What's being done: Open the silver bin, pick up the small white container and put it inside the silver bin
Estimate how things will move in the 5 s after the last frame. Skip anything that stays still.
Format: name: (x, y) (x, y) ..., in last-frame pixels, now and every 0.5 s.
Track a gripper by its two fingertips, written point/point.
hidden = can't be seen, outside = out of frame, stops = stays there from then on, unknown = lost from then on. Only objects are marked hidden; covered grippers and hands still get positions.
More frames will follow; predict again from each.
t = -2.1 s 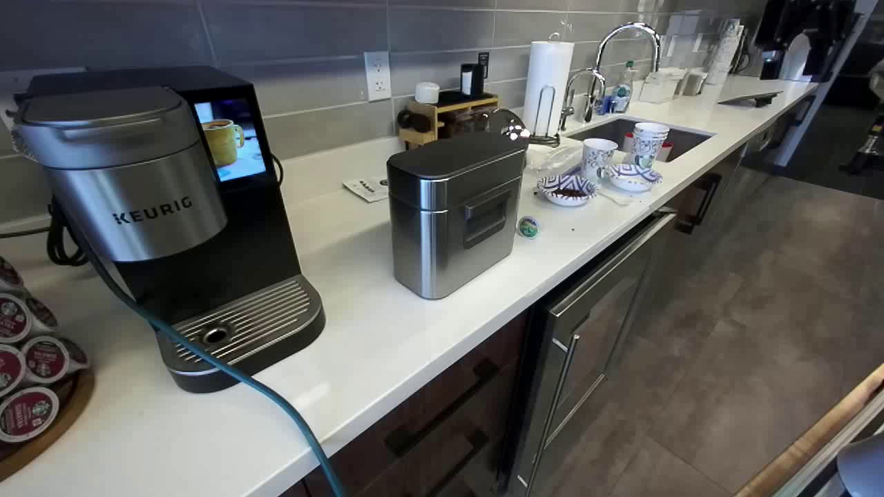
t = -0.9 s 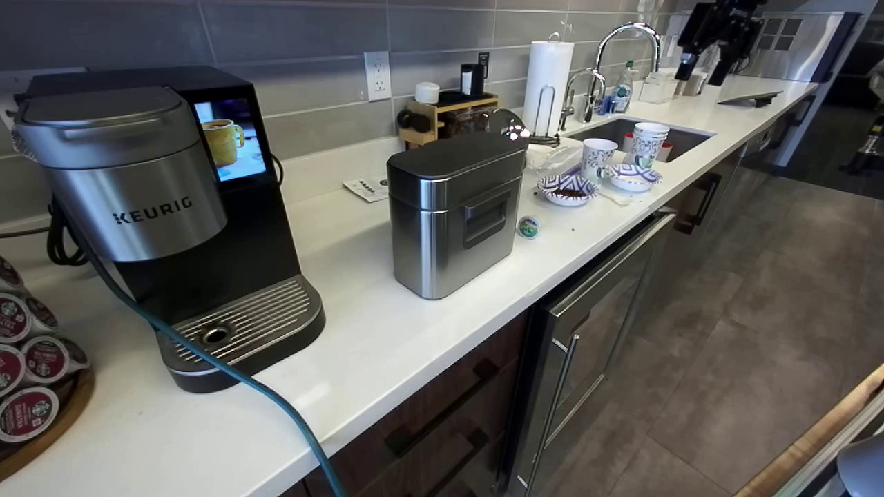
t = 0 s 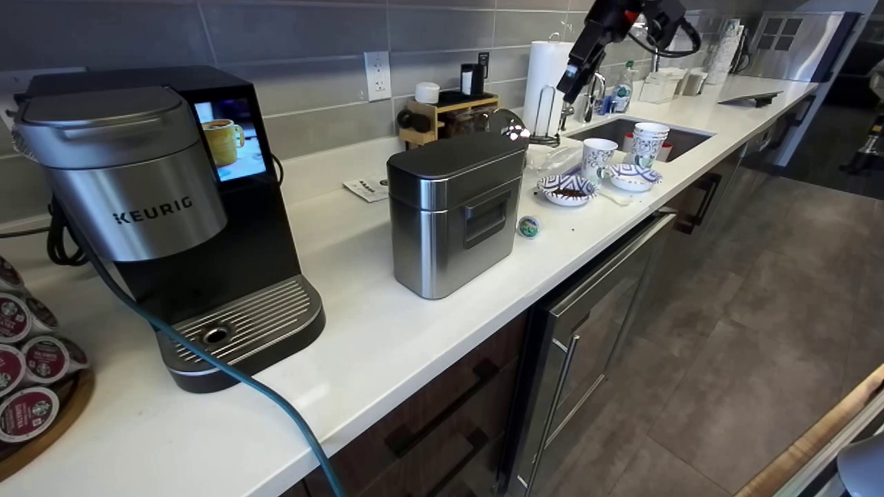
gripper: (567, 102)/(562, 93) (503, 103)/(508, 92) (498, 103)/(503, 92) (483, 98)/(487, 83) (458, 119)/(458, 100) (442, 132)/(437, 106) (436, 138)/(429, 110) (432, 146)/(426, 117) (438, 147)/(434, 118) (442, 142)/(437, 109) (448, 127)/(446, 89)

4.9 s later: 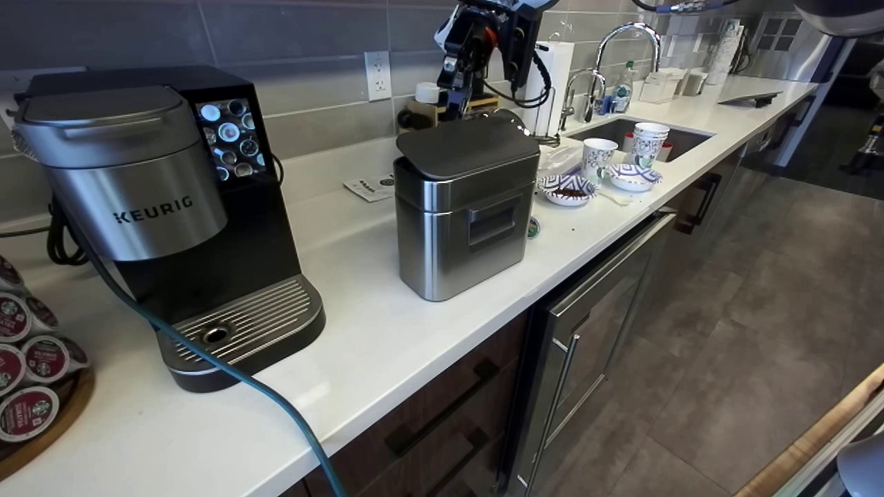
gripper: (447, 129)/(445, 92) (453, 121)/(452, 81) (455, 109)/(452, 67) (466, 108)/(463, 64) (484, 103)/(481, 60) (507, 91)/(505, 44) (521, 95)/(521, 47) (523, 89)/(517, 51) (552, 59)/(541, 43) (597, 51)/(575, 50) (619, 63)/(592, 64)

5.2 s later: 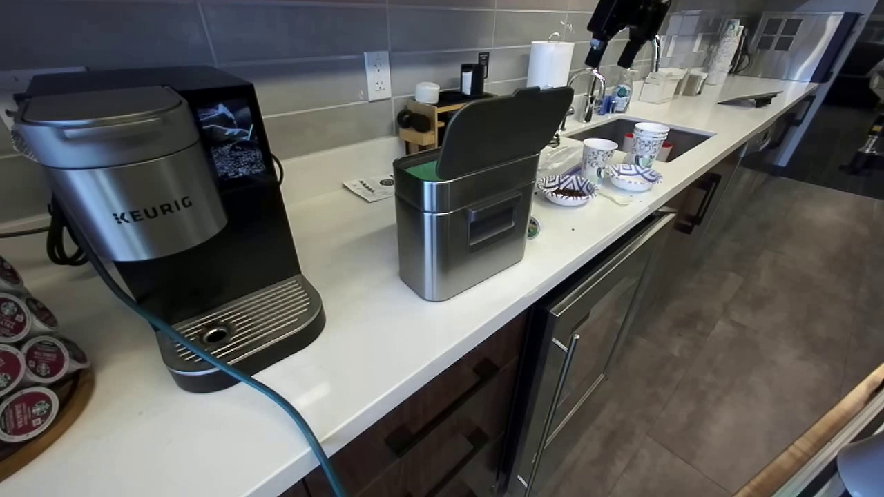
gripper: (622, 66)/(593, 66) (630, 112)/(590, 110) (625, 157)/(582, 149) (620, 164)/(577, 154) (609, 175)/(567, 163) (592, 201)/(551, 189) (579, 214)/(539, 202) (567, 222)/(528, 209) (557, 230)/(522, 219) (542, 232)/(526, 227) (537, 225)/(524, 221)

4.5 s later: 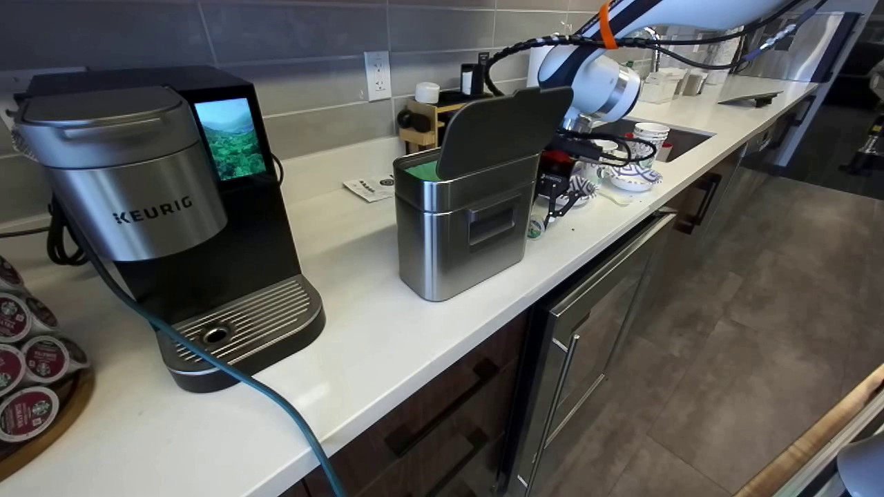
small white container with green lid: (532, 228) (530, 220) (538, 179) hidden (515, 95) (513, 94) hidden hidden hidden hidden hidden
gripper: (543, 232)/(526, 227) (538, 226)/(525, 222) (540, 195)/(527, 191) (543, 138)/(530, 133) (522, 115)/(509, 108) (517, 110)/(503, 101) (511, 123)/(492, 111) (520, 121)/(481, 92) (544, 88)/(504, 53) (576, 53)/(541, 15) (575, 51)/(552, 29)

